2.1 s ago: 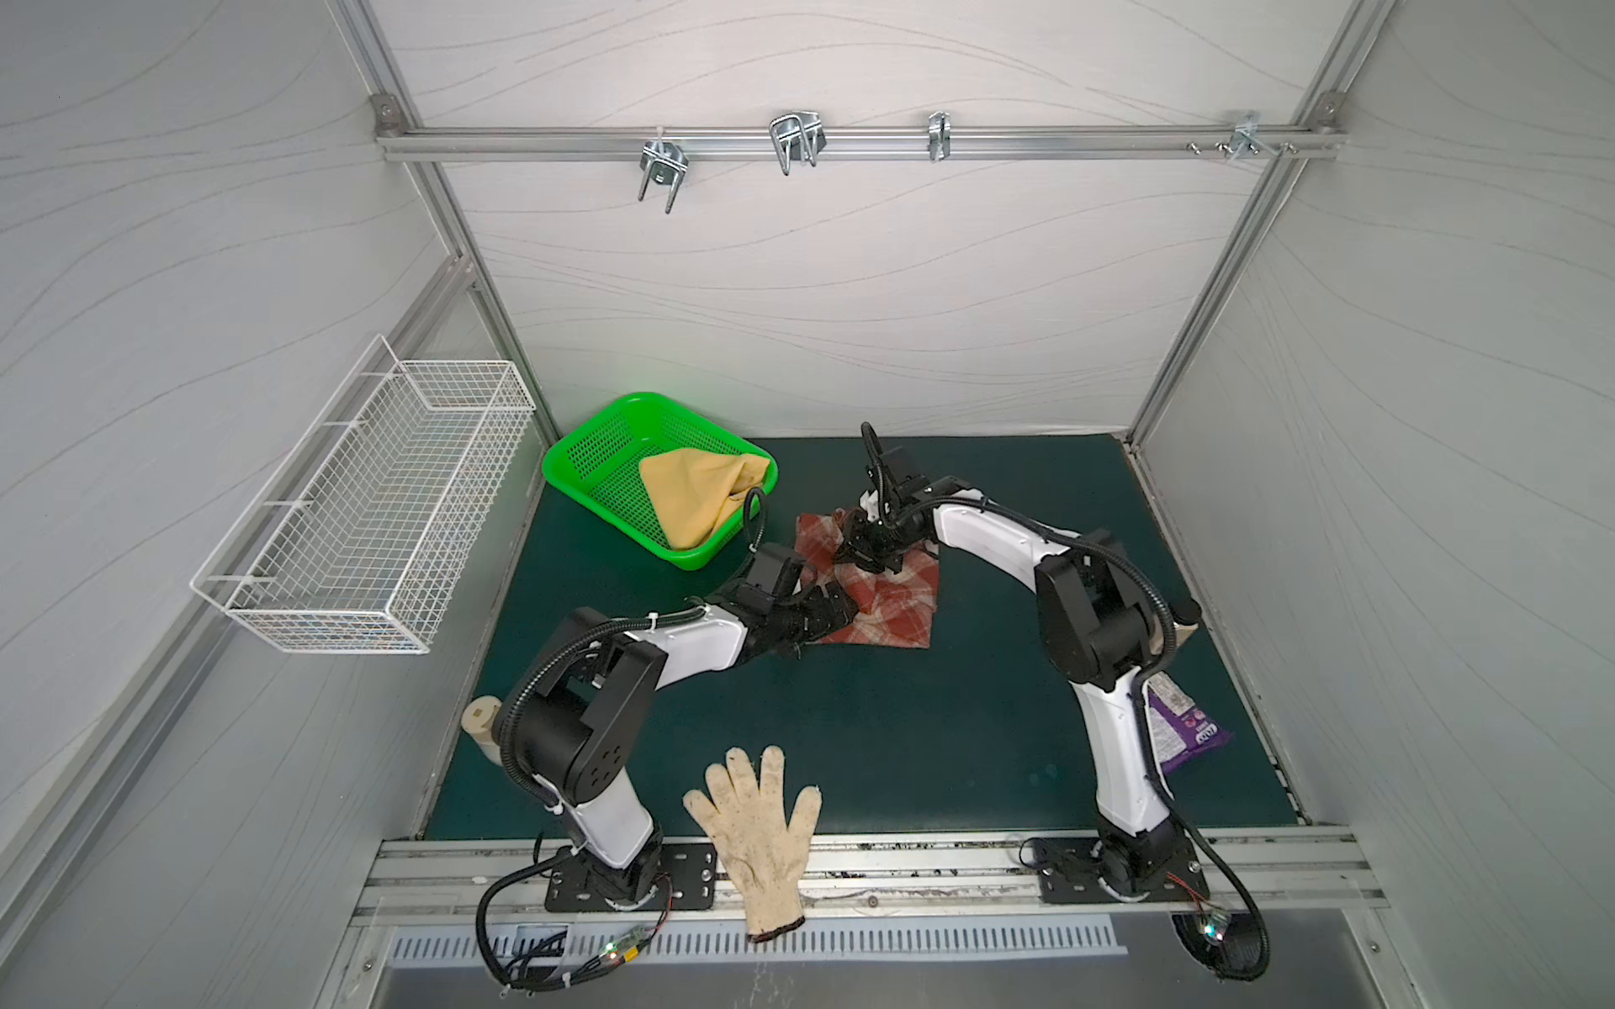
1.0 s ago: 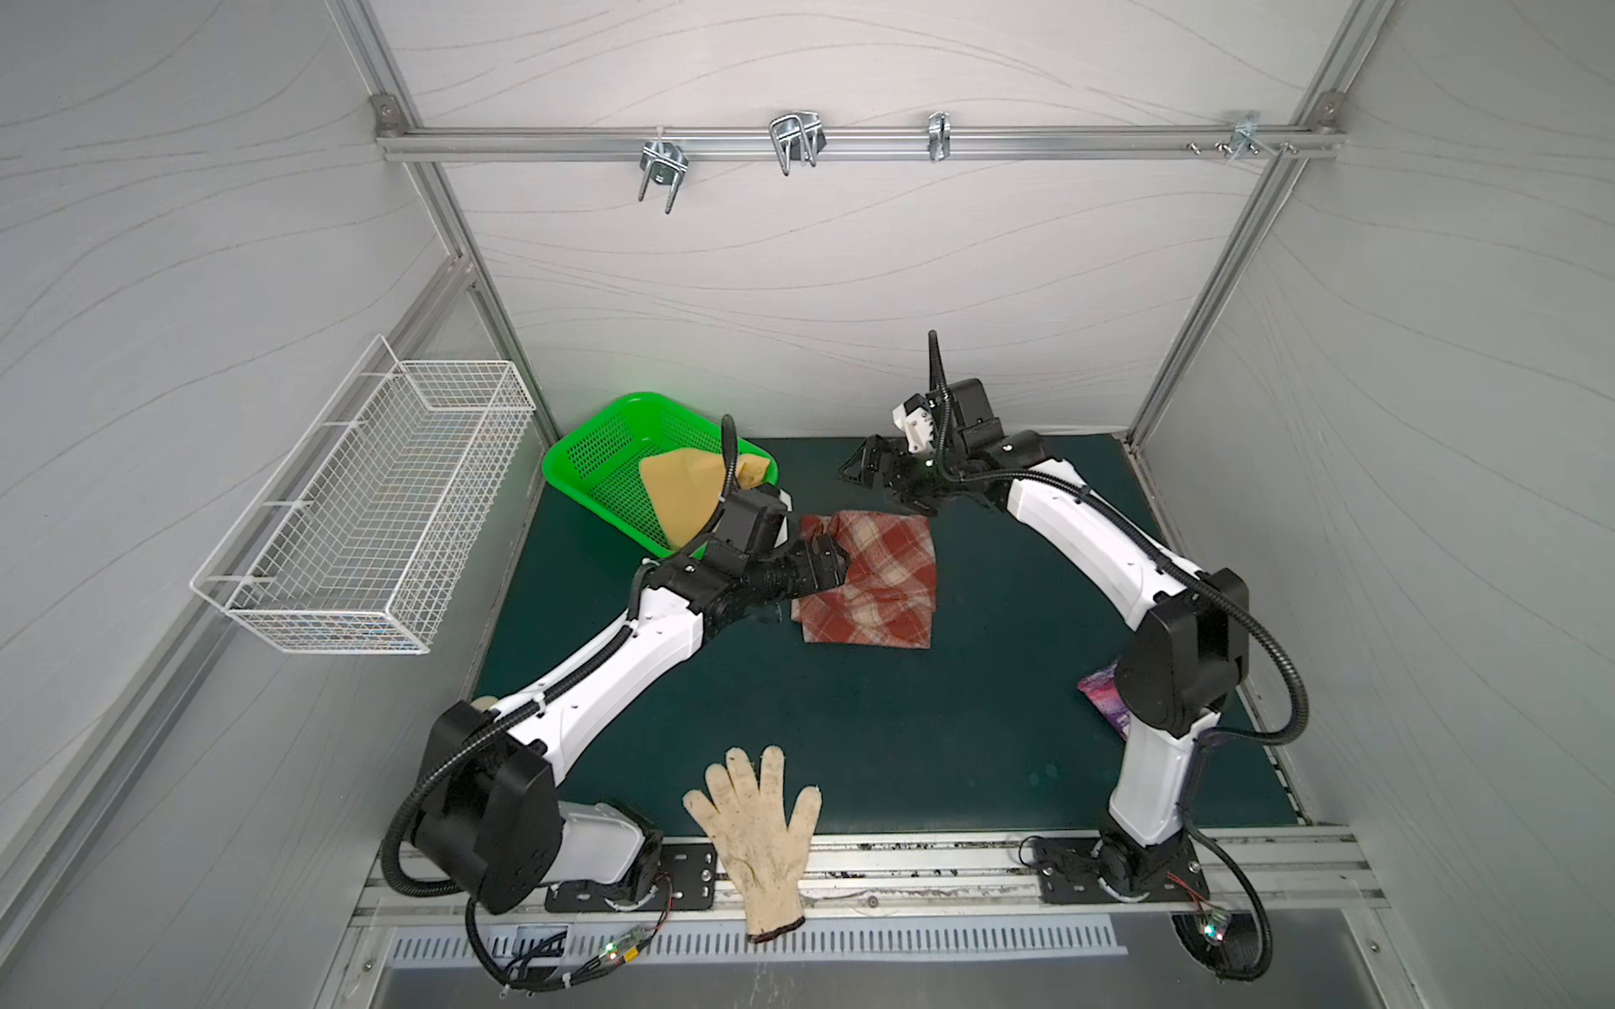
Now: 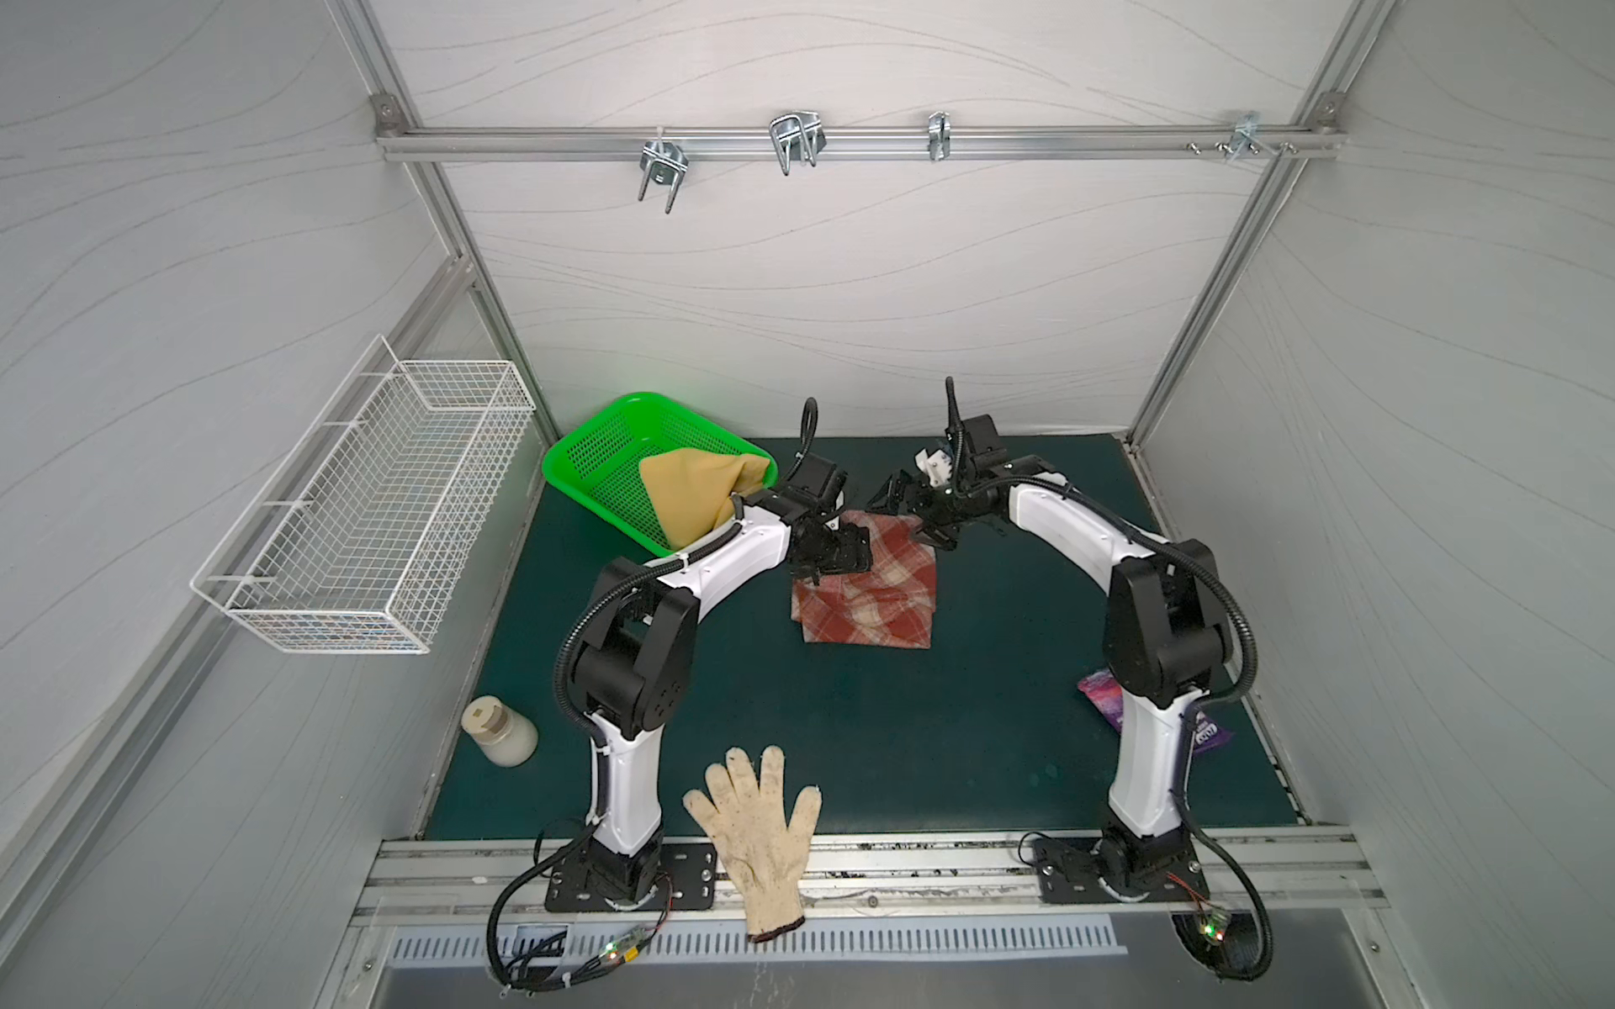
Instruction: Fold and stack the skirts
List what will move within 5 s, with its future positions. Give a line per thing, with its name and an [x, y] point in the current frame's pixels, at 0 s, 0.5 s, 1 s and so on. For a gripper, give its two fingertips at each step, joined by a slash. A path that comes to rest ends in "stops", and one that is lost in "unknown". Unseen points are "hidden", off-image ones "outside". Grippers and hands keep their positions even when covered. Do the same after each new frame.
red plaid skirt: [868, 580] [868, 581] [863, 584] [850, 590] [844, 594] [840, 598] [838, 601] [836, 606] [843, 621] [848, 632] [853, 636]
robot's left gripper: [829, 566]/[873, 562] [836, 574]/[844, 574] [820, 588]/[822, 588] [788, 609]/[789, 609] [784, 618]/[786, 617] [779, 627]/[780, 626] [770, 631]/[772, 630] [742, 643]/[761, 636] [758, 552]/[794, 536] [813, 565]/[856, 539] [819, 622]/[860, 590]
robot's right gripper: [868, 507]/[907, 534] [865, 513]/[903, 540] [857, 517]/[892, 546] [858, 524]/[891, 555] [860, 527]/[892, 559] [839, 580]/[872, 606] [847, 606]/[874, 631] [846, 620]/[873, 640] [848, 634]/[879, 655] [870, 569]/[906, 586] [878, 574]/[915, 597]

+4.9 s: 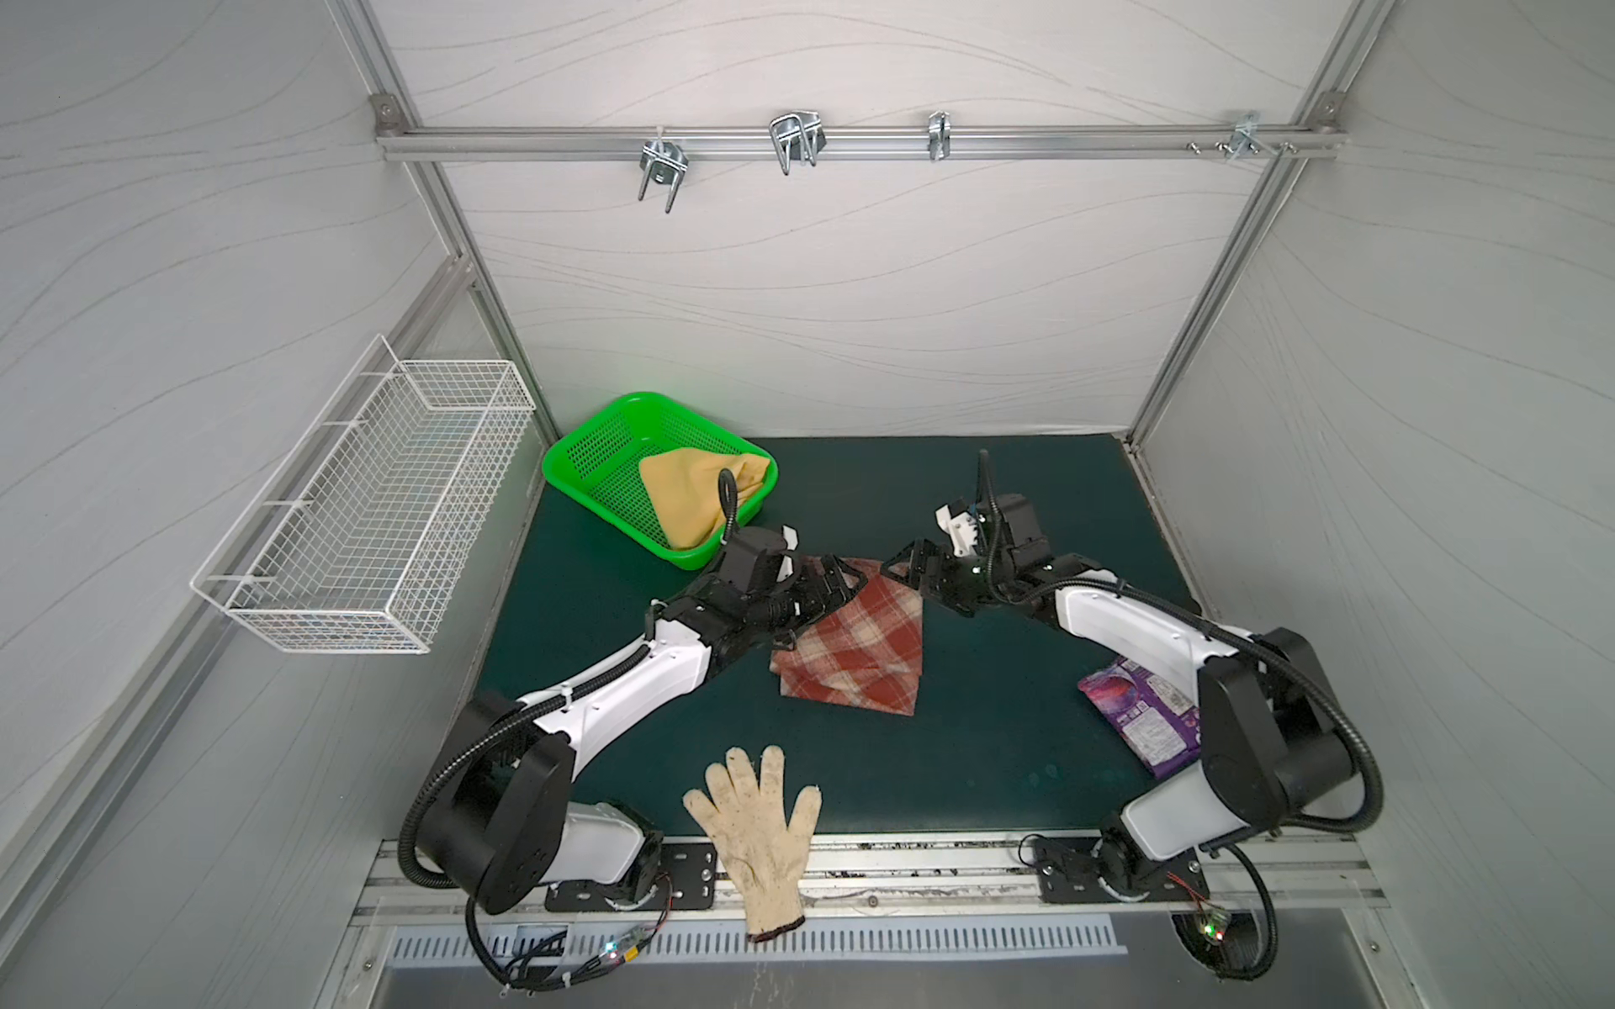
robot's left gripper: [822, 609]/[864, 579] [811, 643]/[846, 609] [839, 656]/[875, 626] [856, 671]/[892, 642] [827, 658]/[858, 624] [789, 650]/[819, 611] [779, 606]/[812, 568] [777, 572]/[810, 535] [822, 607]/[850, 572] [819, 633]/[845, 597] [808, 673]/[835, 637]
robot's right gripper: [881, 571]/[919, 592] [865, 572]/[900, 595] [858, 575]/[894, 598] [859, 573]/[894, 596] [863, 573]/[898, 596] [877, 591]/[910, 615] [850, 640]/[887, 661] [843, 547]/[880, 559] [836, 545]/[867, 568] [854, 550]/[881, 579] [855, 549]/[882, 576]

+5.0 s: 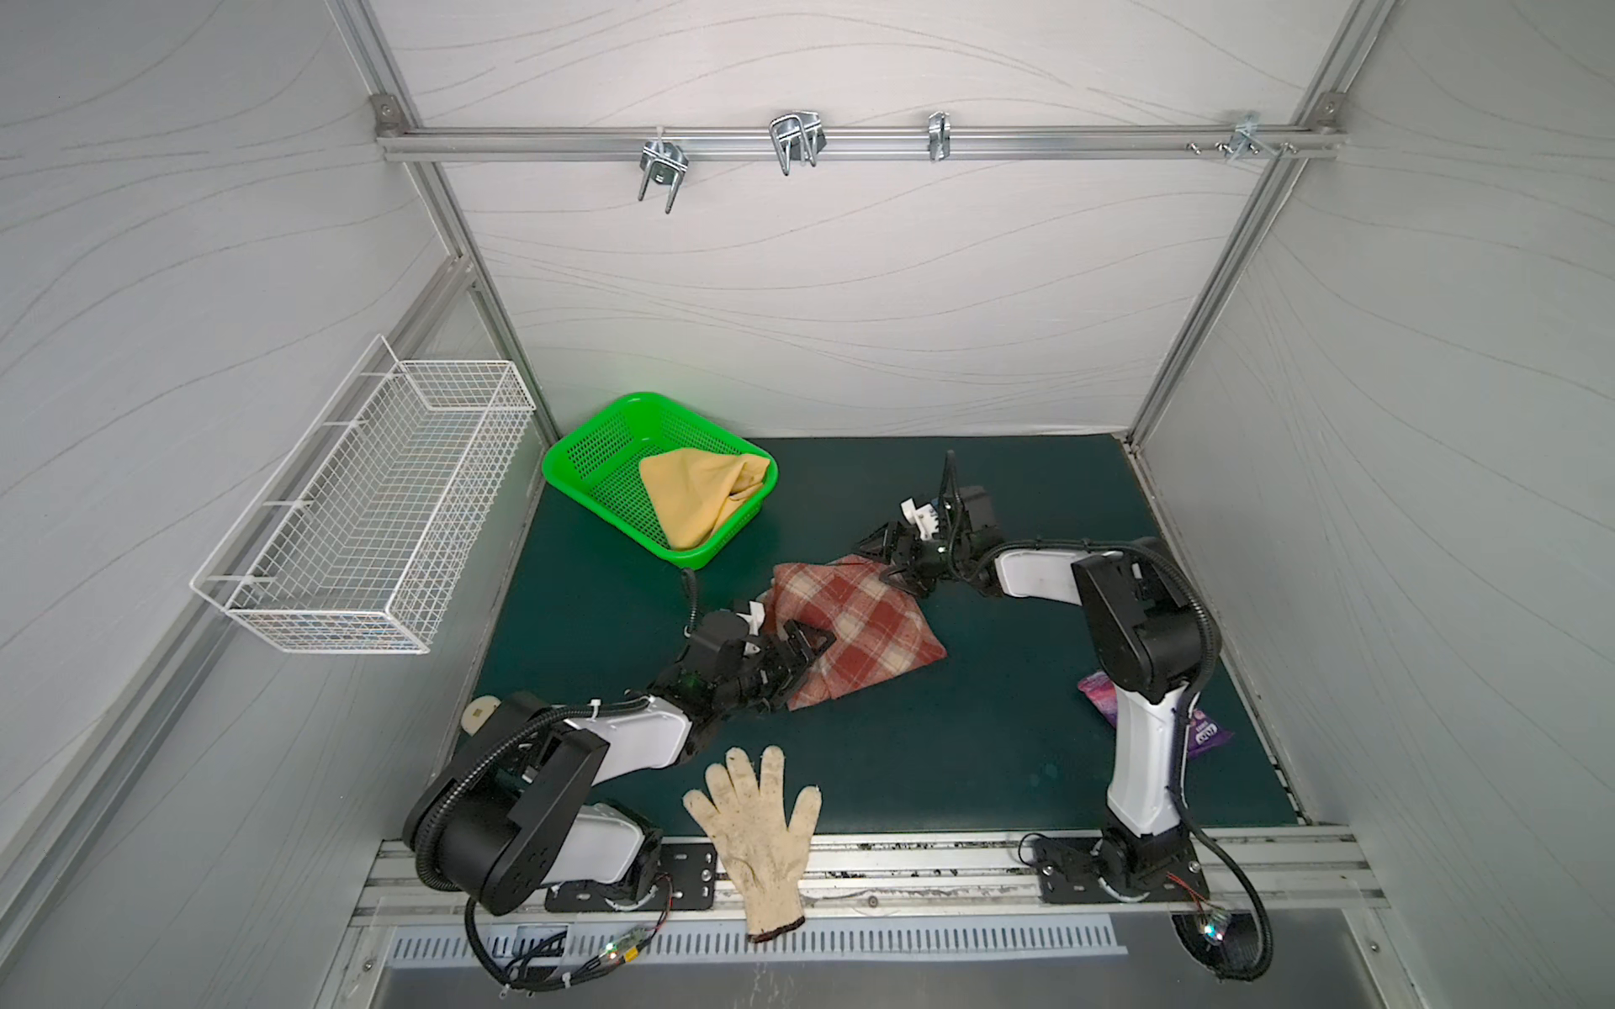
robot's left gripper: [806, 675]/[834, 638] [777, 677]/[815, 645] [781, 688]/[818, 659] [781, 687]/[817, 660] [784, 687]/[818, 660] [794, 683]/[818, 664] [801, 681]/[802, 680] [788, 685]/[789, 685] stops
robot's right gripper: [856, 549]/[882, 576] [861, 548]/[889, 572] [861, 548]/[889, 572] [861, 548]/[889, 572] [861, 548]/[889, 572] [861, 548]/[889, 572] [861, 548]/[889, 572] [864, 550]/[897, 572] [882, 621]/[923, 629] [899, 640]/[933, 645] [901, 654]/[922, 656]

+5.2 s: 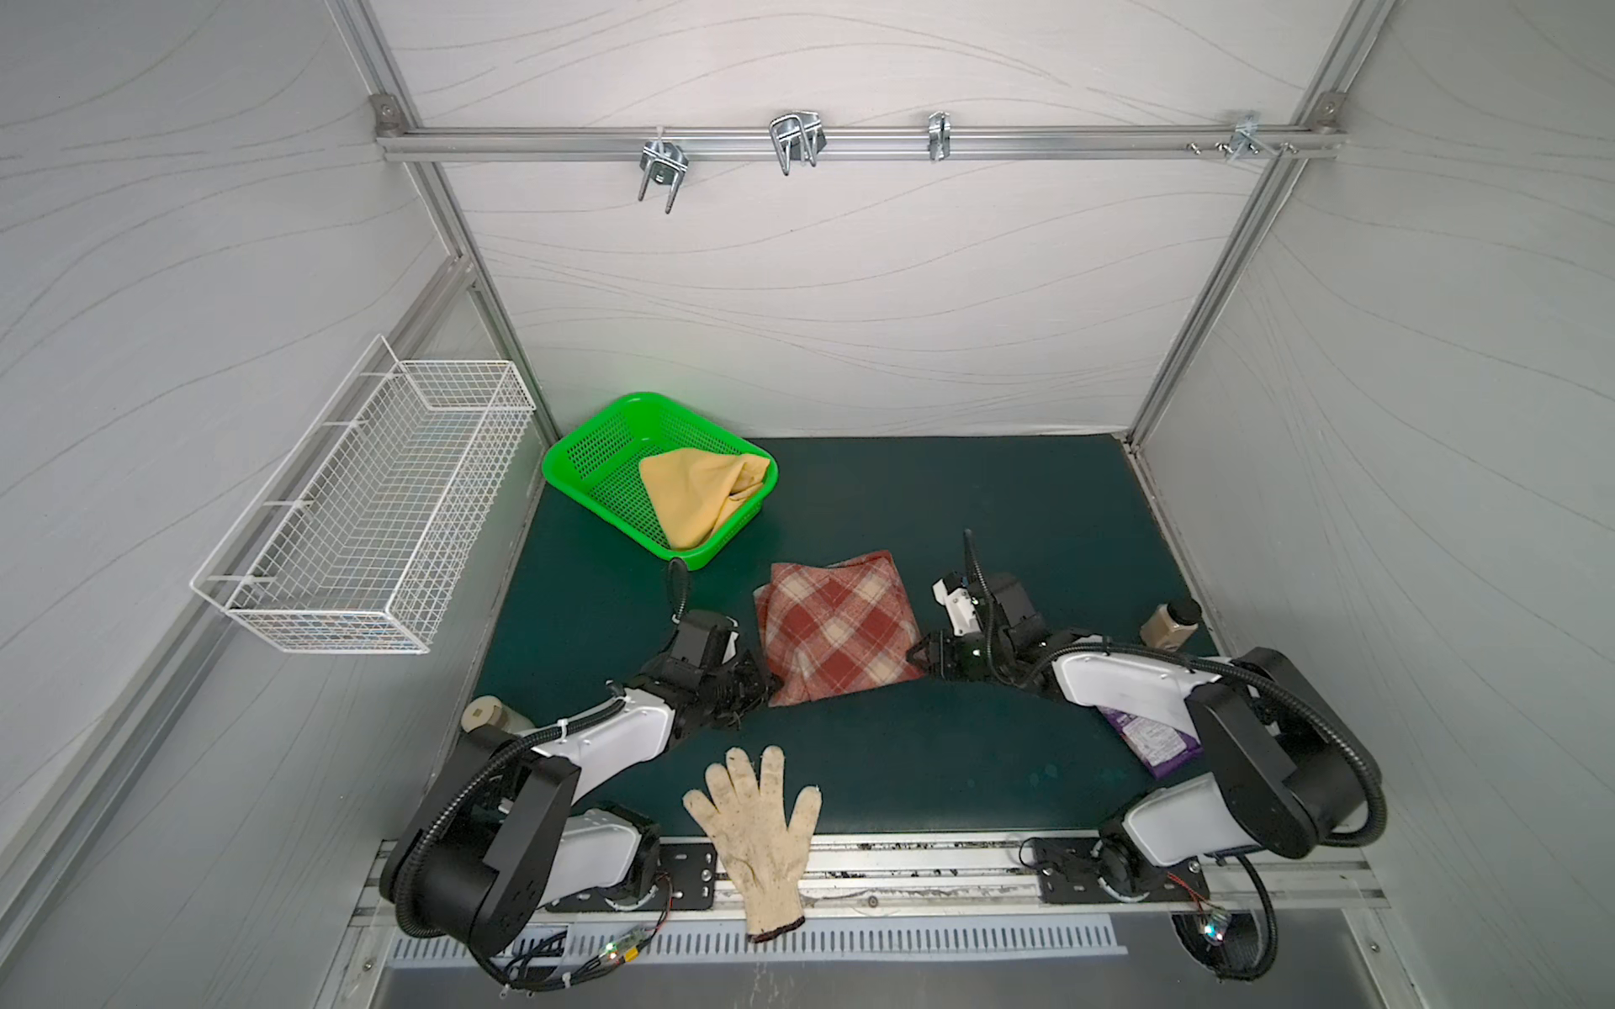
robot's left gripper: [780, 683]/[780, 682] [778, 679]/[779, 678] [760, 668]/[761, 667] [756, 675]/[757, 675] [750, 680]/[751, 679] [743, 677]/[744, 676] [733, 686]/[750, 675] [765, 642]/[795, 623] [811, 661]/[838, 640] [796, 692]/[823, 671] [776, 692]/[808, 671]
robot's right gripper: [906, 658]/[921, 659] [911, 658]/[912, 658] [912, 658]/[913, 658] [918, 652]/[920, 653] [917, 646]/[919, 646] [921, 637]/[923, 637] [914, 638]/[924, 641] [870, 558]/[908, 568] [835, 566]/[871, 583] [834, 568]/[868, 586] [848, 570]/[883, 586]

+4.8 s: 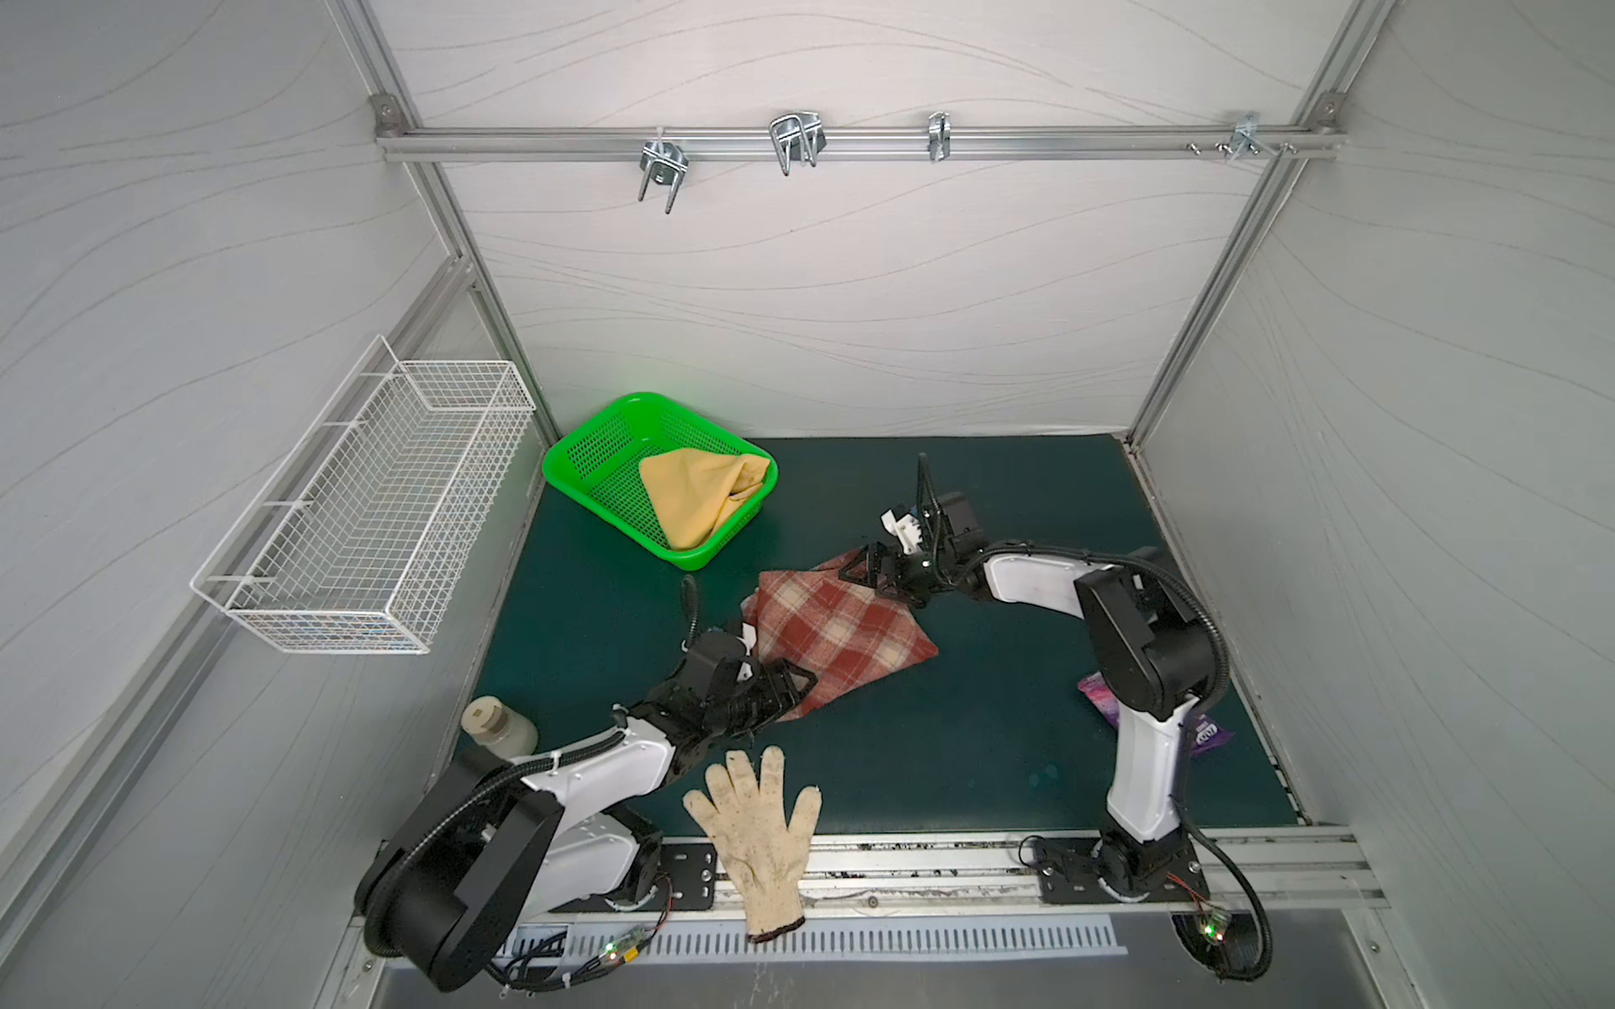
red plaid skirt: [835, 633] [838, 633] [836, 633] [835, 630] [864, 597] [965, 525] [1047, 504] stops
robot's left gripper: [787, 700]/[815, 680] [739, 626]/[793, 601] [691, 634]/[749, 603] [687, 632]/[743, 600] [700, 619]/[754, 589] [714, 602]/[768, 576] [726, 606]/[778, 582] [713, 567]/[769, 541] [682, 492]/[736, 468] [704, 494]/[752, 483] [709, 483]/[722, 483]
robot's right gripper: [840, 575]/[874, 591] [862, 568]/[907, 575] [864, 612]/[905, 610] [871, 610]/[875, 610] [913, 557]/[917, 556] [1021, 508]/[1026, 507] [1071, 485]/[1107, 480] [1019, 434]/[1078, 440] [925, 510]/[979, 514] [929, 551]/[983, 552] [922, 571]/[975, 571]

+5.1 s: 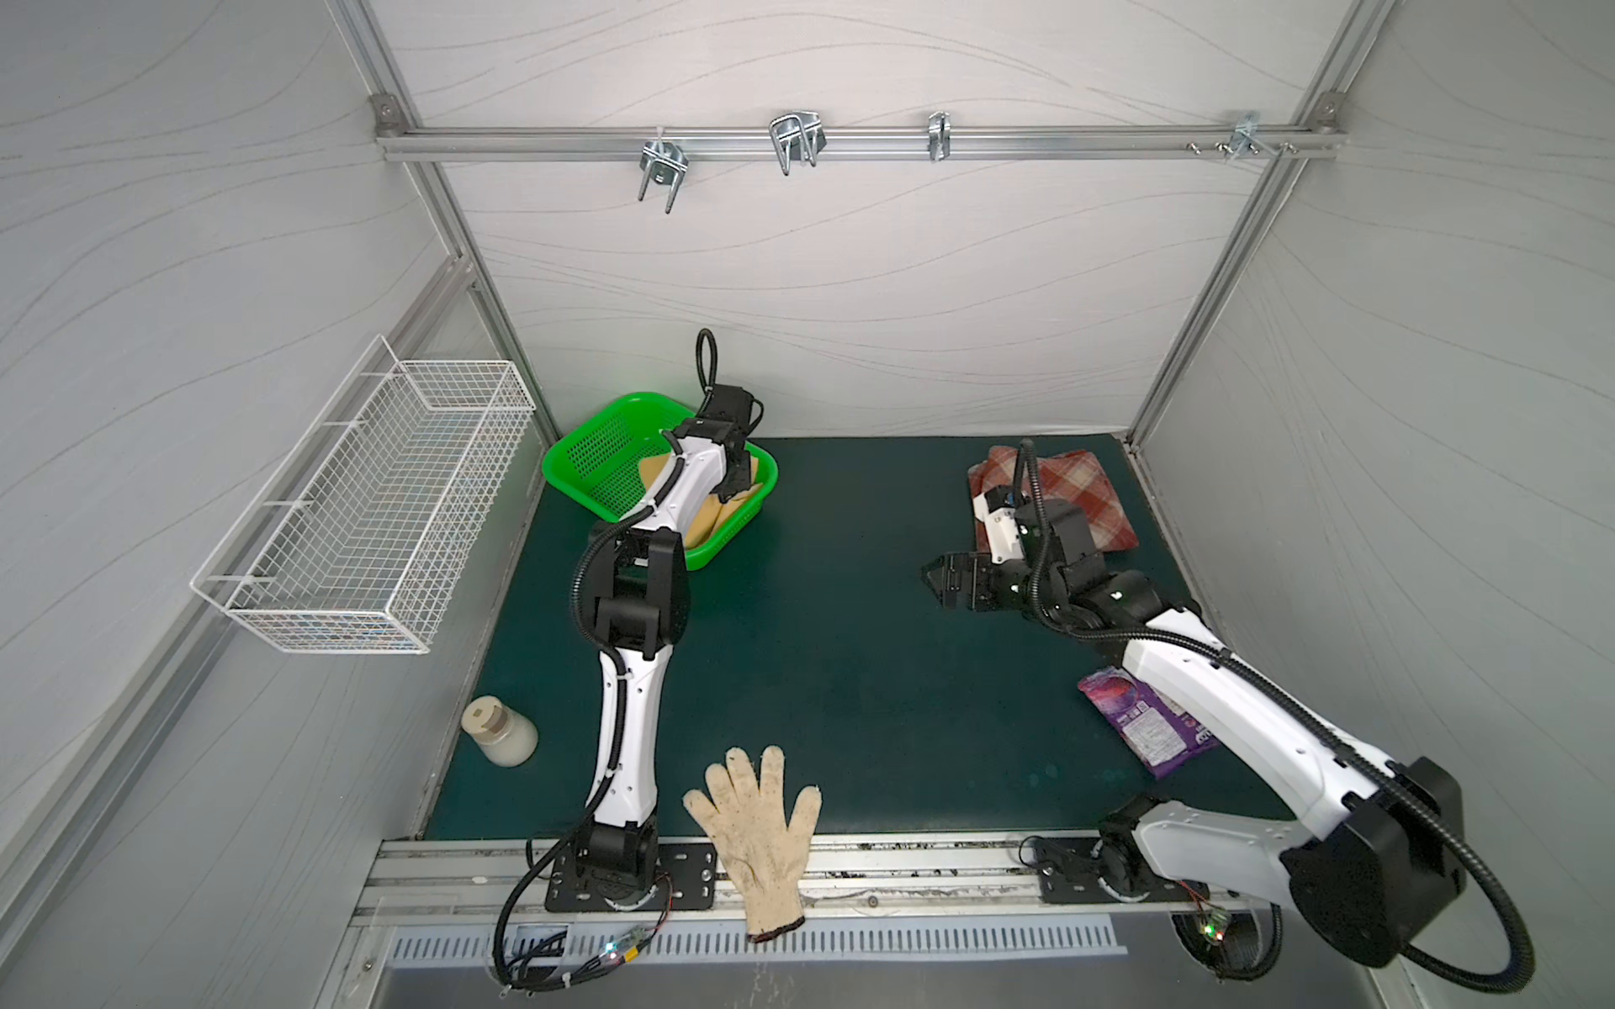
yellow skirt: [699, 497] [711, 485] [717, 475] [752, 527] [797, 603] [836, 666] [842, 652] [843, 638] stops
robot's left gripper: [712, 481]/[718, 481] [700, 440]/[701, 440] [710, 387]/[711, 386] [795, 442]/[796, 442] [834, 575]/[835, 574] [871, 580]/[872, 580] [857, 554]/[858, 554] [803, 531]/[843, 516] [783, 653]/[845, 653] [777, 700]/[837, 714] [783, 723]/[833, 742]
robot's right gripper: [921, 574]/[974, 573] [917, 582]/[970, 579] [923, 579]/[975, 572] [952, 577]/[1001, 564] [929, 634]/[974, 612] [888, 657]/[936, 629] [873, 634]/[918, 611] [883, 613]/[938, 591] [913, 608]/[969, 598] [902, 644]/[951, 647] [913, 690]/[962, 700]

